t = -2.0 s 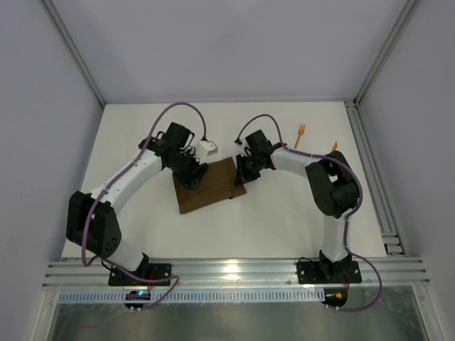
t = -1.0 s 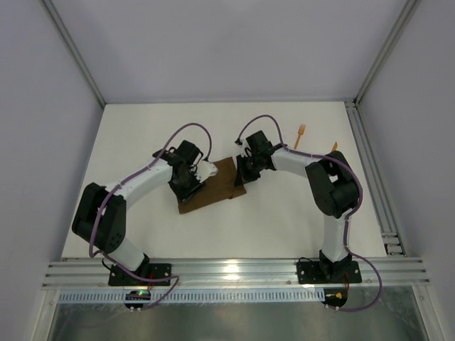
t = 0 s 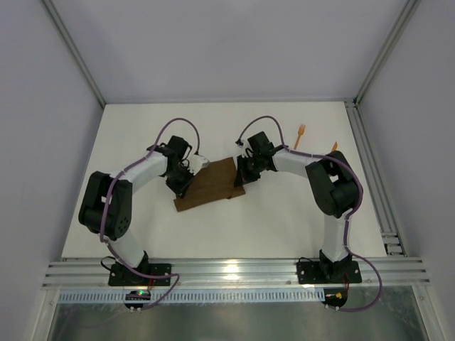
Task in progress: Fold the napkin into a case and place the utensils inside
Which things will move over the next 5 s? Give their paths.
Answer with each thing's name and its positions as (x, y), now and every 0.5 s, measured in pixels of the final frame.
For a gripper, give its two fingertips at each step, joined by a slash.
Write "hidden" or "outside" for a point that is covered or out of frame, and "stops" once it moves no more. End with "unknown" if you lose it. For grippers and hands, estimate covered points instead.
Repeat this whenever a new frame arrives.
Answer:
robot's left gripper: (184, 196)/(184, 196) (185, 193)/(185, 193) (185, 192)/(185, 192) (185, 191)/(185, 191) (185, 191)/(185, 191) (185, 191)/(186, 192) (192, 177)/(192, 177) (189, 201)/(189, 201) (190, 201)/(190, 201) (191, 200)/(191, 201) (179, 199)/(181, 200)
robot's right gripper: (236, 185)/(236, 185) (236, 185)/(236, 185) (240, 186)/(240, 186) (238, 186)/(244, 186) (242, 170)/(249, 168) (226, 192)/(226, 192) (227, 190)/(227, 190) (228, 190)/(228, 190) (228, 189)/(228, 189) (218, 194)/(218, 194) (221, 193)/(221, 193)

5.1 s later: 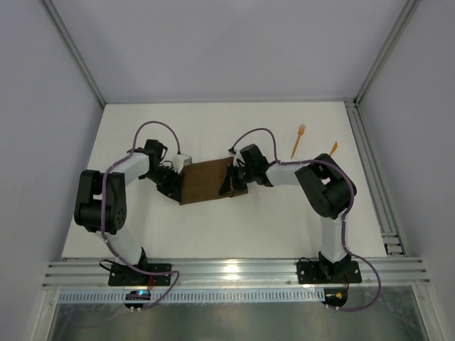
brown cloth napkin: (211, 181) (211, 181) (211, 181) (211, 181) (211, 184) (211, 190) (212, 193) (213, 193) (213, 193) (213, 193) (211, 196)
robot's left gripper: (179, 199)/(181, 200) (176, 161)/(184, 165) (187, 167)/(194, 172) (191, 176)/(191, 176) (199, 184)/(199, 184) (203, 203)/(204, 203) (206, 207)/(206, 208) (206, 205)/(206, 207) (206, 205)/(206, 207) (204, 205)/(204, 207) (196, 194)/(201, 214)
robot's right gripper: (221, 193)/(221, 193) (221, 193)/(221, 193) (221, 193)/(221, 193) (221, 193)/(221, 193) (221, 192)/(221, 192) (220, 191)/(220, 191) (223, 187)/(223, 187) (230, 164)/(240, 166) (220, 164)/(230, 166) (226, 170)/(226, 170) (229, 178)/(229, 178)

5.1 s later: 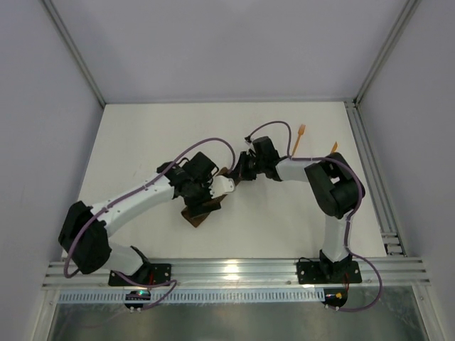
brown cloth napkin: (211, 197) (210, 202) (209, 203) (206, 205) (200, 209) (195, 213) (194, 214) (195, 213) (196, 212) stops
robot's left gripper: (195, 193)/(200, 214) (214, 180)/(219, 200) (216, 185)/(223, 198) (212, 193)/(212, 193) (207, 191)/(207, 191) (200, 198)/(200, 198) (198, 197)/(198, 198) (200, 195)/(201, 196) (205, 196)/(209, 201) (206, 201)/(208, 205) (181, 211)/(181, 211)
robot's right gripper: (229, 178)/(229, 178) (227, 181)/(227, 181) (225, 181)/(225, 181) (227, 185)/(230, 186) (233, 179)/(237, 180) (228, 188)/(234, 188) (218, 181)/(225, 183) (210, 185)/(215, 188) (214, 189)/(214, 189) stops

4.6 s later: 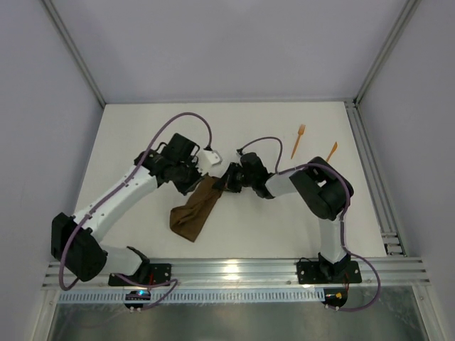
brown cloth napkin: (197, 210) (198, 209) (204, 209) (207, 208) (206, 209) (209, 209) (211, 209) (212, 210) (212, 210) (214, 208) (222, 206)
robot's left gripper: (193, 188)/(194, 190) (185, 216)/(186, 217) (198, 229)/(198, 231) (218, 223)/(219, 228) (190, 207)/(195, 214) (197, 207)/(201, 210) (201, 209)/(203, 211) (202, 209)/(204, 210) (202, 208)/(205, 210) (203, 208)/(206, 210) (200, 197)/(207, 201)
robot's right gripper: (214, 187)/(214, 187) (214, 187)/(214, 187) (211, 183)/(211, 183) (208, 181)/(208, 181) (207, 184)/(207, 184) (207, 184)/(213, 183) (211, 178)/(221, 178) (222, 182)/(233, 183) (219, 205)/(232, 205) (216, 203)/(223, 203) (225, 195)/(225, 195)

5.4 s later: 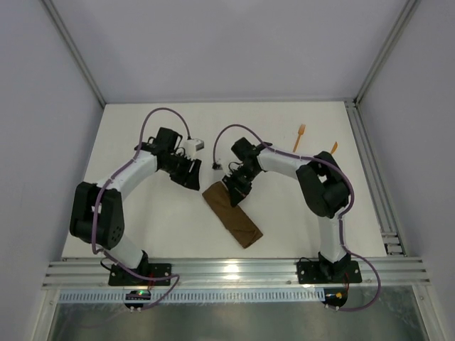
brown cloth napkin: (232, 215) (233, 218) (235, 221) (235, 222) (235, 218) (235, 217) (233, 216) (232, 219) (232, 221) (233, 223) (234, 226)
robot's left gripper: (191, 185)/(199, 189) (201, 202)/(209, 206) (203, 202)/(211, 205) (203, 196)/(211, 205) (200, 194)/(206, 203) (204, 196)/(210, 206) (207, 189)/(213, 194) (210, 196)/(210, 196) (210, 199)/(210, 199) (211, 200)/(211, 200) (206, 191)/(211, 194)
robot's right gripper: (232, 205)/(232, 205) (237, 220)/(237, 220) (233, 213)/(233, 212) (232, 212)/(233, 211) (232, 209)/(233, 208) (234, 208)/(234, 207) (231, 207)/(231, 206) (231, 208)/(234, 198) (219, 192)/(227, 183) (212, 201)/(217, 197) (215, 203)/(215, 203)

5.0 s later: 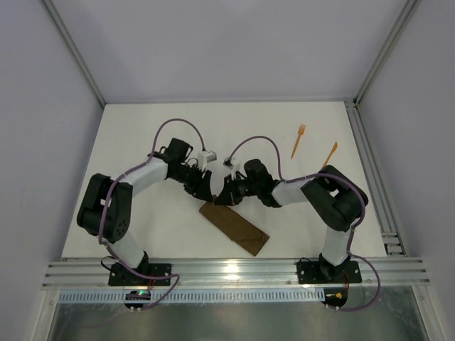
brown cloth napkin: (234, 226) (235, 232) (235, 236) (238, 238) (240, 239) (240, 239) (240, 238) (242, 241) (245, 244) (241, 239) (241, 237)
robot's left gripper: (208, 196)/(212, 200) (207, 195)/(212, 198) (206, 206)/(211, 210) (205, 215)/(210, 218) (208, 206)/(213, 208) (212, 217)/(213, 217) (211, 215)/(211, 215) (208, 213)/(208, 213) stops
robot's right gripper: (215, 202)/(215, 202) (215, 210)/(215, 210) (213, 218)/(213, 218) (216, 218)/(216, 218) (217, 220)/(217, 220) (216, 222)/(216, 222) (215, 222)/(216, 219) (215, 223)/(215, 223) (218, 228)/(218, 228) (216, 221)/(216, 221) (216, 216)/(216, 216)

